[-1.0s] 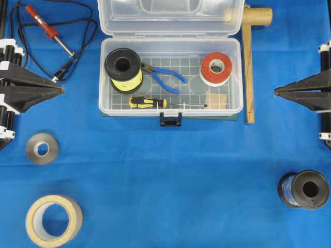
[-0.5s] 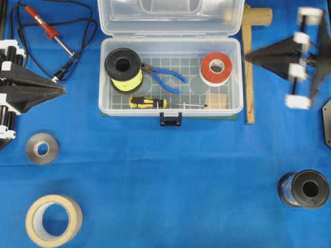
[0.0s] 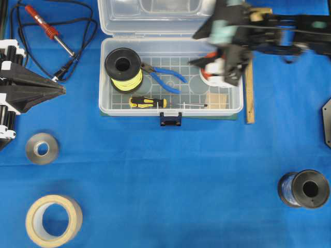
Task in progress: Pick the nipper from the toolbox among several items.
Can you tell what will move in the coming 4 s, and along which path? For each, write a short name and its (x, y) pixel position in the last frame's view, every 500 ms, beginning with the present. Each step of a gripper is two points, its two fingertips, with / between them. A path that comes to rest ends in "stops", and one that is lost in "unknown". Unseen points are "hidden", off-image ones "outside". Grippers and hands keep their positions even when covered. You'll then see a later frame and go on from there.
blue-handled nipper pliers: (161, 76) (161, 76) (161, 76) (163, 59) (167, 80) (172, 136) (173, 162) stops
robot's right gripper: (187, 65)/(195, 36) (167, 79)/(173, 56) (167, 75)/(169, 68) (168, 57)/(171, 49) (179, 70)/(181, 61) (179, 150)/(180, 142) (181, 161)/(182, 153) (188, 148)/(192, 114) (256, 117)/(258, 79)

